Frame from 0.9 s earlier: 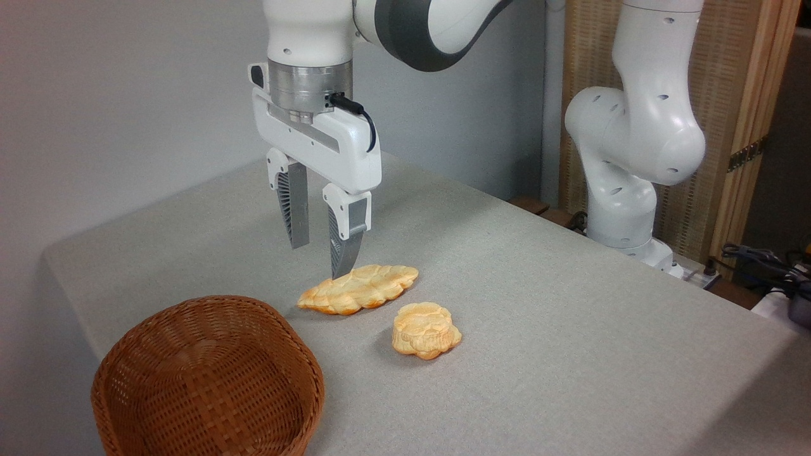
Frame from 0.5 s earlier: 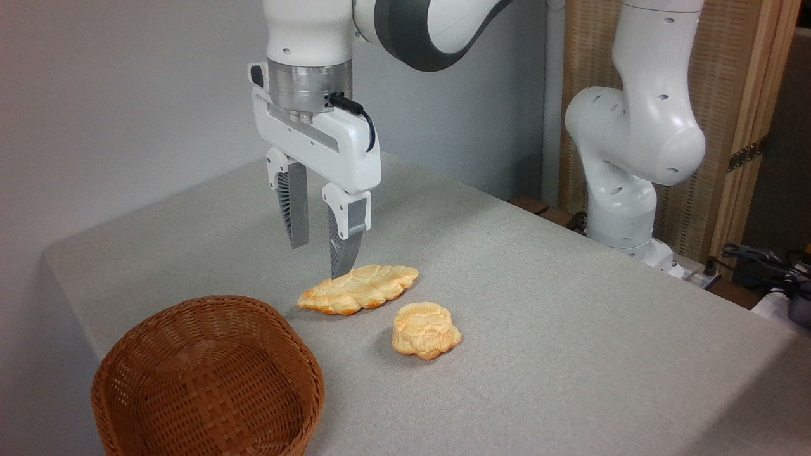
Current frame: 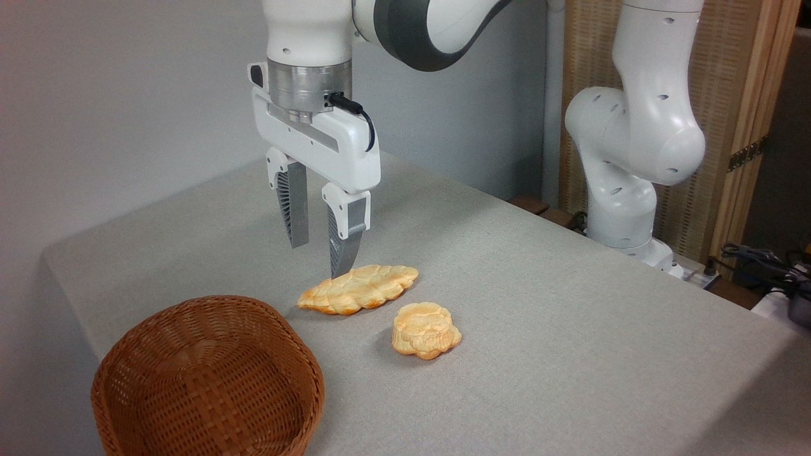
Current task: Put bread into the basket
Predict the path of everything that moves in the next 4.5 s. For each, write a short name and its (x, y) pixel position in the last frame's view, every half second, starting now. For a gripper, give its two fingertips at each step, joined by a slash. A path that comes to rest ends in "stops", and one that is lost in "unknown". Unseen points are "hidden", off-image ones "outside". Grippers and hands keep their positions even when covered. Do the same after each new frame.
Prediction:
round bread roll: (426, 331) (426, 331) (426, 331) (426, 331) (428, 333) (418, 329) (366, 322) (313, 330) (260, 337) (218, 343)
robot gripper: (299, 246)/(338, 277) (306, 253)/(346, 285) (341, 288)/(379, 322) (385, 311)/(418, 349) (401, 318)/(426, 357) (393, 318)/(413, 349) (344, 305)/(360, 337) (287, 293)/(307, 329) (231, 280)/(255, 321) (186, 270)/(213, 315)

